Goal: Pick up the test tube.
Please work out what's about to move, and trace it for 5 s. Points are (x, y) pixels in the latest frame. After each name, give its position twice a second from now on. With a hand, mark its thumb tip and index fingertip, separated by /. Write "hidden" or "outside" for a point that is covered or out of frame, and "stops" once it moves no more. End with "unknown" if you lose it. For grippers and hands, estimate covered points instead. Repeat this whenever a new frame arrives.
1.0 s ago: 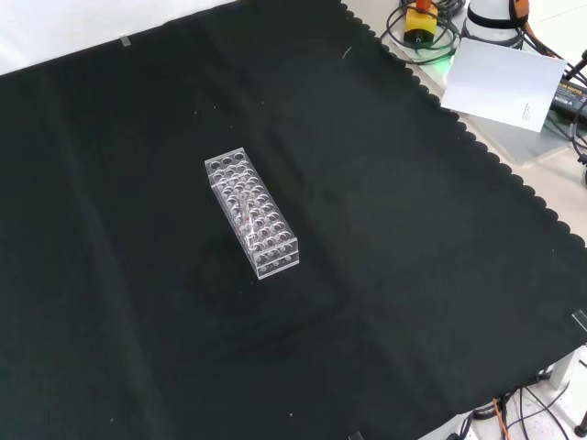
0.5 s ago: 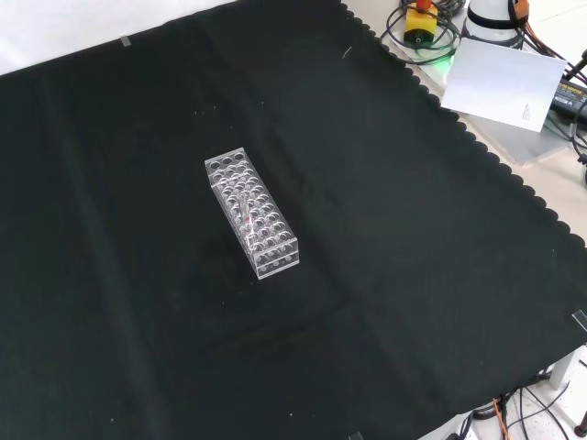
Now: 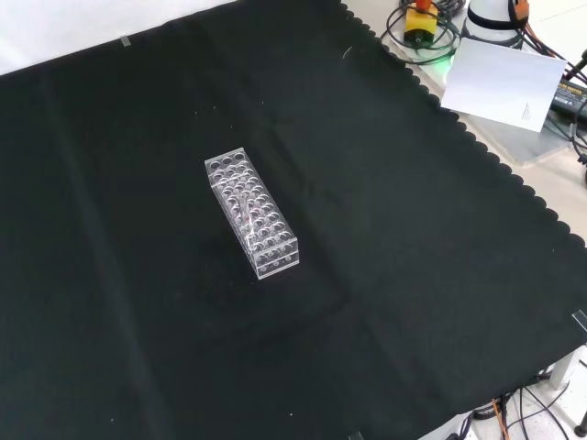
white robot hand: outside outside (309, 8)/(239, 1) (293, 48)/(224, 49) (277, 87)/(209, 97) (267, 120)/(202, 136) (266, 143)/(208, 163) (265, 166)/(213, 189) (266, 180)/(219, 203) (265, 189)/(224, 211) (263, 195)/(229, 215)

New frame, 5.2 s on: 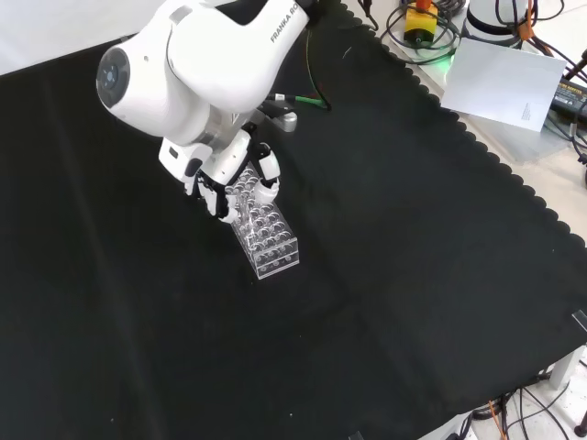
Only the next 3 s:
clear test tube: (247, 221) (249, 220) (250, 219) (247, 212) (245, 204) (242, 195) (239, 182)
white robot hand: (262, 198)/(230, 217) (260, 201)/(235, 215) (257, 204)/(240, 214) (254, 196)/(237, 205) (250, 188)/(234, 197) (247, 179)/(231, 188) (245, 164)/(229, 173)

